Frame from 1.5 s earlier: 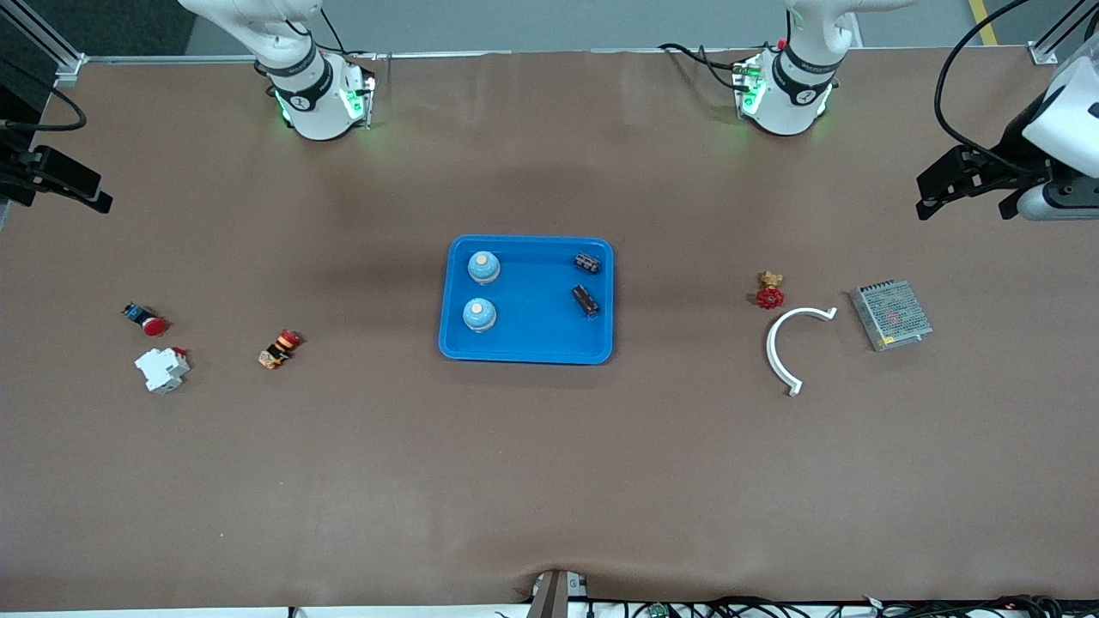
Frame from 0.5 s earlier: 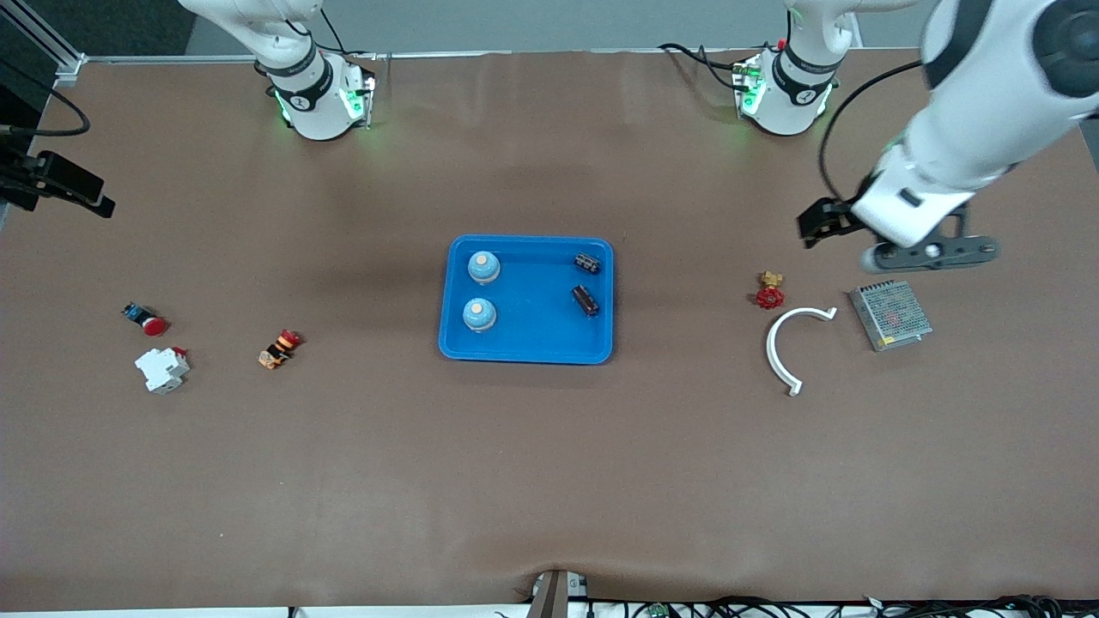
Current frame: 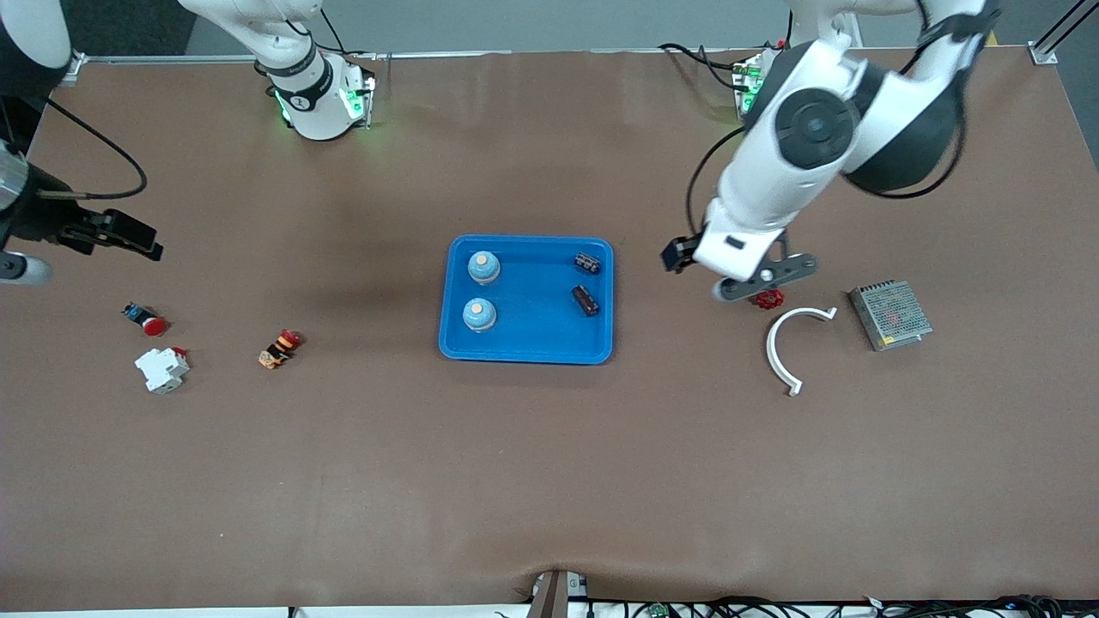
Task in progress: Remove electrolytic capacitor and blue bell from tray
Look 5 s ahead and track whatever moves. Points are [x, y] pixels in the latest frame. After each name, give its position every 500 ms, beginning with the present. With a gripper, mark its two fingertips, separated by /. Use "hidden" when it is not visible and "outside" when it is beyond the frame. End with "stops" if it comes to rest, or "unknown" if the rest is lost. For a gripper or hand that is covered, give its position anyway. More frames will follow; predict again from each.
robot's left gripper: [679, 269]/[734, 251] [606, 303]/[648, 278] [577, 308]/[605, 285] [573, 301]/[594, 284] [575, 302]/[586, 294] [583, 323]/[594, 314] [688, 336]/[700, 325] [763, 348]/[775, 338] [766, 364]/[778, 354] [804, 370]/[815, 361] [801, 362]/[812, 352]
robot's right gripper: [95, 249]/[157, 254] [192, 258]/[250, 268] [301, 257]/[352, 272] [362, 271]/[407, 287] [397, 286]/[440, 301] [428, 304]/[469, 318] [444, 305]/[484, 319] [460, 300]/[499, 315] [463, 303]/[501, 317] [469, 310]/[498, 322] [472, 310]/[498, 321]

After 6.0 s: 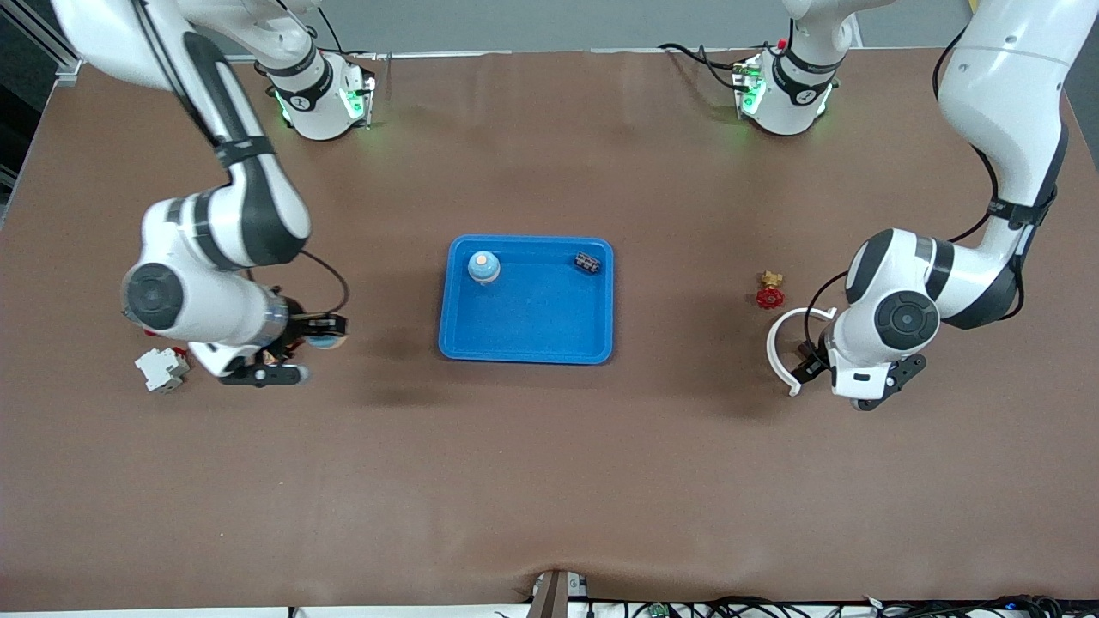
blue bell: [325, 333] [300, 338] [318, 357] [349, 390] [369, 413] [381, 424] stops
robot's left gripper: [805, 370]/[841, 339] [713, 353]/[749, 319] [611, 312]/[641, 278] [574, 289]/[594, 256] [576, 284]/[593, 256] [576, 275]/[588, 256] [582, 300]/[590, 286] [667, 350]/[678, 336] [735, 349]/[748, 337] [746, 351]/[758, 340] [730, 361]/[747, 345]
robot's right gripper: [307, 332]/[340, 331] [271, 338]/[303, 334] [299, 358]/[330, 354] [335, 397]/[365, 395] [353, 415]/[382, 415] [367, 424]/[396, 426] [359, 422]/[402, 425] [371, 367]/[417, 372] [415, 307]/[459, 314] [450, 274]/[492, 284] [461, 261]/[501, 271]

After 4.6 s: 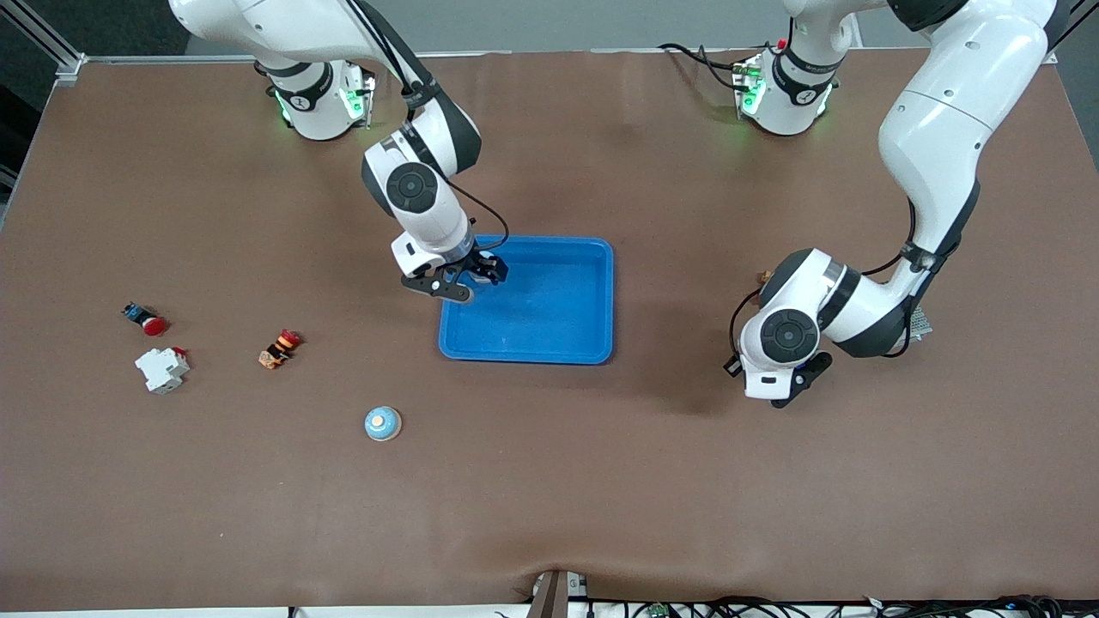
blue bell: [484, 266] [484, 266] [484, 266] [484, 266] [484, 266] [480, 270] [453, 282] [379, 309] [343, 328] [334, 343] [337, 345]
robot's left gripper: [745, 354]/[757, 343] [727, 365]/[749, 344] [735, 395]/[768, 360] [788, 403]/[833, 370] [842, 367]/[903, 344] [878, 317]/[949, 301] [895, 271]/[973, 260] [933, 228]/[1015, 221] [960, 209]/[1039, 204] [946, 206]/[1025, 202] [947, 206]/[1026, 202]
robot's right gripper: [454, 270]/[495, 280] [461, 261]/[501, 270] [465, 258]/[505, 268] [463, 259]/[503, 268] [465, 262]/[499, 269] [467, 268]/[493, 275] [440, 275]/[469, 282] [359, 308]/[390, 310] [320, 329]/[350, 329] [317, 345]/[346, 344] [320, 347]/[348, 346]

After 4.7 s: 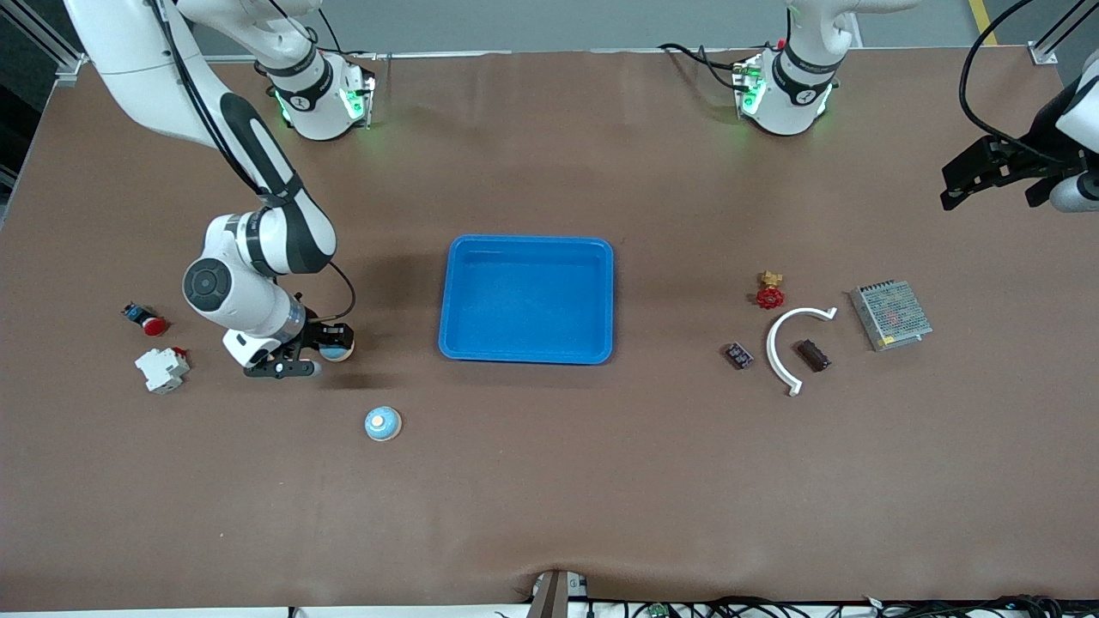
robot's right gripper: [319, 346]/[347, 345] [316, 347]/[349, 346] [295, 350]/[339, 348] [232, 355]/[280, 355] [175, 367]/[226, 367] [110, 332]/[169, 332] [63, 280]/[132, 281] [67, 253]/[137, 256] [71, 230]/[140, 233] [92, 225]/[159, 227] [107, 223]/[173, 224]

